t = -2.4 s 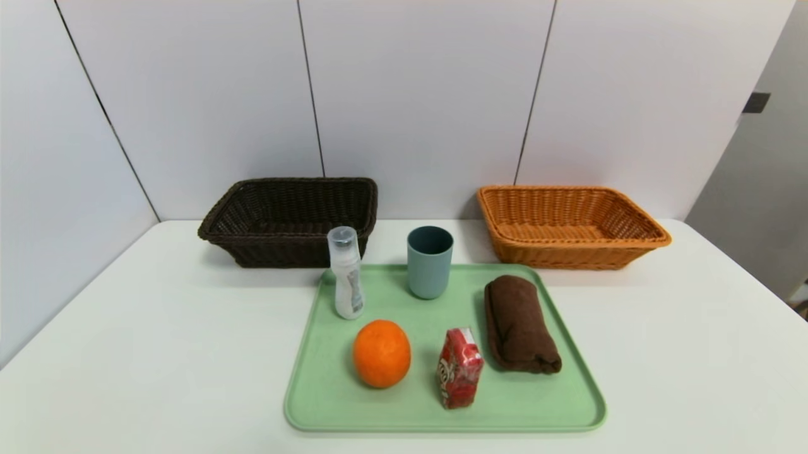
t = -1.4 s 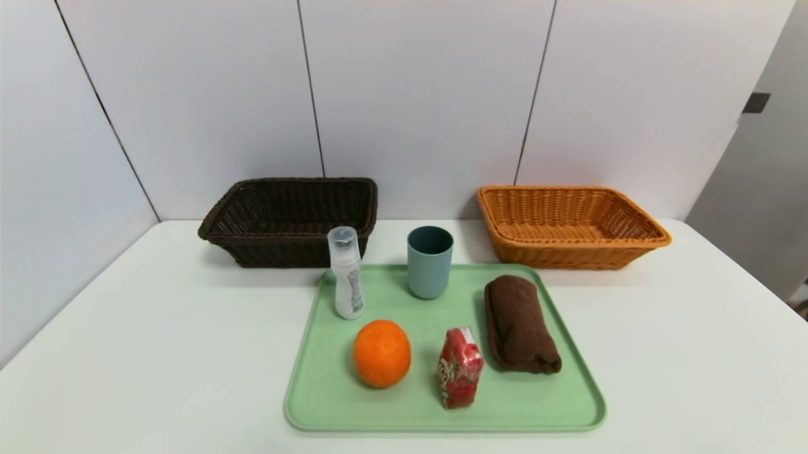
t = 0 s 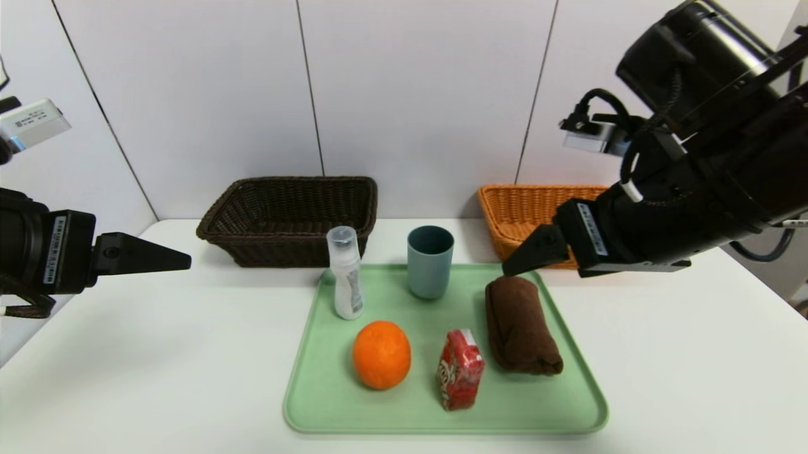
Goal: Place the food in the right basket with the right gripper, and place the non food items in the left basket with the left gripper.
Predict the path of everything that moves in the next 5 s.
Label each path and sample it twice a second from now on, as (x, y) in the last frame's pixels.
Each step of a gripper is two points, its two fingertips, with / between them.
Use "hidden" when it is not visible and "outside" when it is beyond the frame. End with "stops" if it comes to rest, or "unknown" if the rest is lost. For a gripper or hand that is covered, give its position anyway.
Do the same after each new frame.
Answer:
red drink carton: (460, 368) (460, 368) (460, 368) (460, 368) (460, 368) (463, 362) (470, 349) (477, 335) (519, 258) (573, 159) (551, 186)
robot's left gripper: (101, 265)/(181, 259) (129, 278)/(206, 271) (125, 278)/(203, 271) (119, 279)/(197, 272) (111, 287)/(191, 280) (104, 295)/(184, 288) (98, 295)/(179, 288) (82, 308)/(164, 301) (76, 313)/(158, 307) (75, 316)/(157, 311) (67, 330)/(149, 327)
robot's right gripper: (513, 274)/(586, 273) (427, 326)/(508, 319) (425, 357)/(506, 342) (420, 371)/(498, 357) (424, 372)/(500, 360) (425, 374)/(496, 363) (451, 373)/(472, 370) (460, 364)/(476, 362) (506, 218)/(520, 224) (570, 152)/(580, 160) (545, 180)/(554, 187)

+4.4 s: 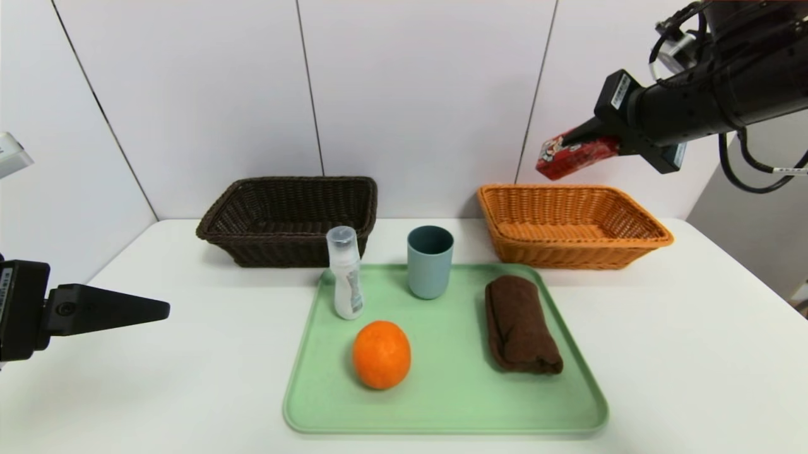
red drink carton: (578, 153) (552, 182) (544, 203) (536, 217) (538, 223) (547, 231) hidden hidden hidden hidden hidden
robot's left gripper: (76, 313)/(158, 308) (68, 330)/(150, 327) (69, 330)/(151, 327) (76, 329)/(158, 325) (81, 316)/(162, 308) (92, 308)/(172, 300) (95, 309)/(174, 303) (83, 333)/(158, 327) (67, 370)/(141, 372) (54, 395)/(126, 402) (49, 416)/(118, 428)
robot's right gripper: (571, 143)/(582, 152) (548, 174)/(557, 181) (542, 197)/(550, 203) (532, 202)/(547, 213) (526, 191)/(556, 213) (519, 136)/(566, 165) (506, 124)/(567, 156) (454, 233)/(532, 240) (394, 306)/(476, 295) (356, 347)/(433, 327) (351, 358)/(423, 335)

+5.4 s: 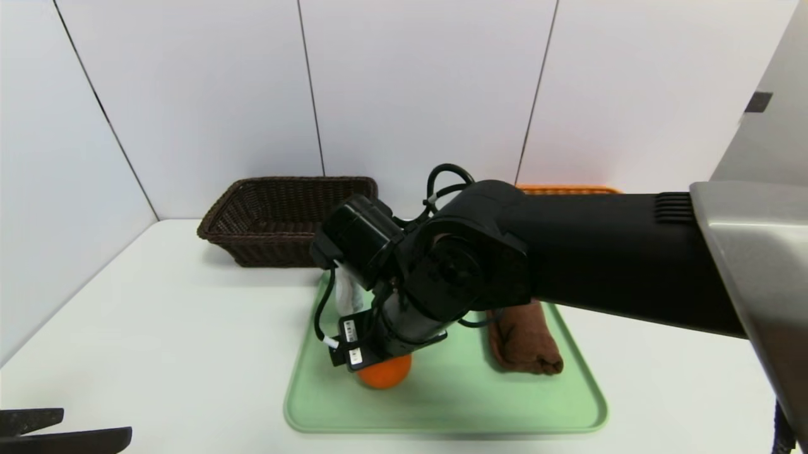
orange fruit: (381, 353) (382, 353) (383, 352) (388, 332) (401, 274) (457, 200) (559, 155) (587, 189) (579, 206) (575, 211) (593, 219)
robot's left gripper: (49, 421)/(118, 434) (49, 425)/(116, 440) (48, 425)/(115, 440) (45, 425)/(112, 441) (39, 426)/(105, 442) (62, 404)/(131, 413) (80, 387)/(151, 392) (80, 389)/(152, 393) (79, 389)/(151, 393) (80, 389)/(152, 392) (93, 359)/(162, 359)
robot's right gripper: (341, 362)/(411, 336) (347, 367)/(413, 339) (349, 367)/(414, 338) (360, 361)/(405, 342) (359, 334)/(407, 317) (415, 174)/(465, 180) (551, 136)/(593, 149) (571, 185)/(608, 196) (565, 202)/(599, 213) (559, 202)/(601, 216) (559, 189)/(609, 205)

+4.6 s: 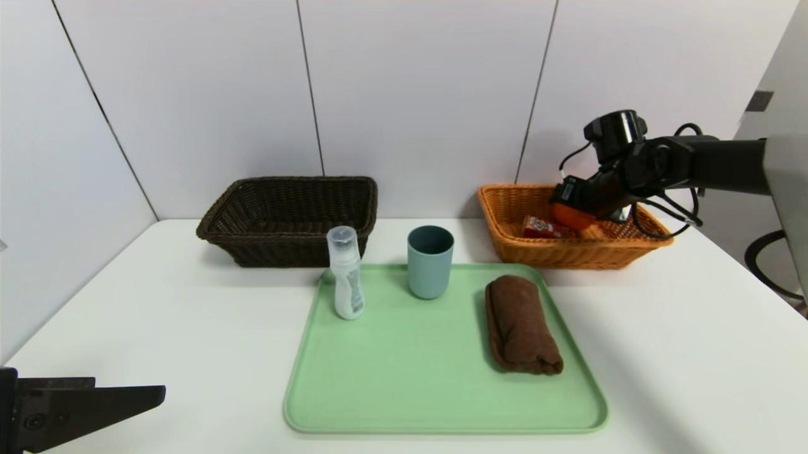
orange fruit: (574, 211) (596, 221) (600, 233) stops
robot's left gripper: (81, 389)/(152, 392) (109, 353)/(176, 354) (191, 301)/(254, 313) (235, 298)/(300, 318) (294, 277)/(353, 292) (300, 281)/(358, 294) (311, 274)/(367, 285) (329, 281)/(384, 292) (335, 282)/(389, 298) (339, 270)/(392, 287) (340, 269)/(393, 287)
robot's right gripper: (558, 202)/(602, 216) (559, 183)/(611, 199) (577, 157)/(644, 160) (602, 165)/(670, 151) (618, 153)/(690, 140) (632, 137)/(706, 130) (636, 126)/(710, 125) (627, 146)/(697, 146) (624, 153)/(694, 153) (621, 163)/(690, 162) (620, 151)/(689, 150)

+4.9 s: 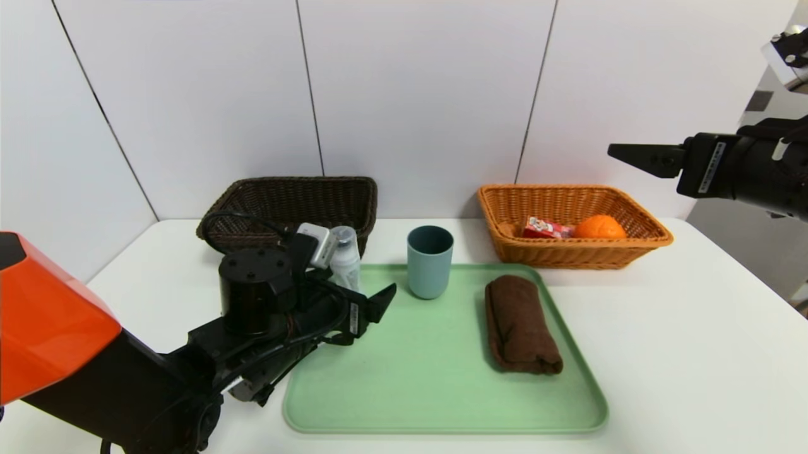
white plastic bottle: (346, 272) (346, 272) (346, 272) (346, 271) (343, 266) (311, 176) (282, 156) (254, 157) (251, 166) (253, 178) (256, 187)
robot's left gripper: (341, 270)/(394, 287) (335, 258)/(387, 276) (340, 260)/(377, 272) (349, 265)/(367, 270) (348, 264)/(366, 268) (331, 183)/(350, 176) (252, 105)/(273, 101) (247, 141)/(265, 141) (252, 165)/(269, 165) (251, 173)/(267, 173) (254, 179)/(270, 180)
robot's right gripper: (620, 151)/(688, 150) (619, 152)/(687, 151) (611, 157)/(678, 155) (602, 172)/(668, 168) (601, 188)/(667, 183) (600, 197)/(665, 194) (595, 202)/(659, 200) (589, 205)/(653, 204) (581, 214)/(641, 198) (601, 228)/(659, 207) (602, 230)/(660, 210)

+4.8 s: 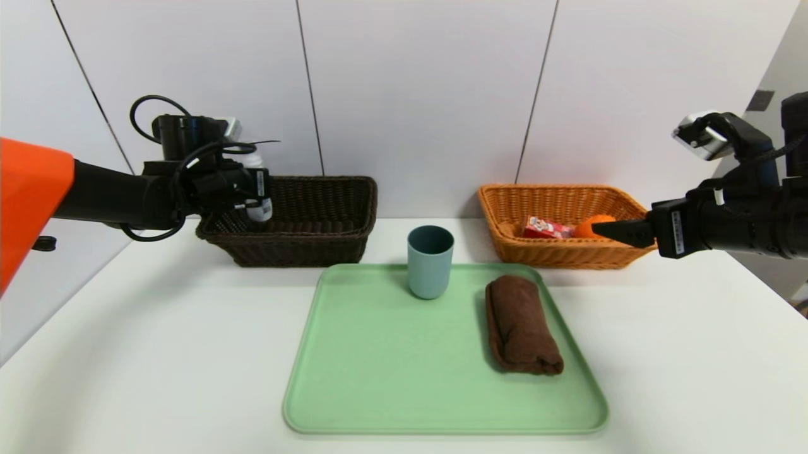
white plastic bottle: (255, 184) (258, 191) (260, 197) (263, 203) (263, 203) hidden (263, 203) stops
robot's left gripper: (253, 178)/(269, 178) (255, 182)/(271, 182) (252, 186)/(276, 186) (241, 178)/(280, 178) (215, 100)/(270, 99) (304, 126)/(363, 118) (349, 197)/(404, 218) (368, 254)/(419, 291) (384, 261)/(433, 297) (389, 263)/(438, 294) (394, 256)/(442, 284)
robot's right gripper: (603, 229)/(662, 208) (600, 231)/(658, 210) (600, 232)/(658, 212) (600, 234)/(657, 214) (599, 232)/(658, 216) (608, 236)/(668, 222) (611, 242)/(672, 228) stops

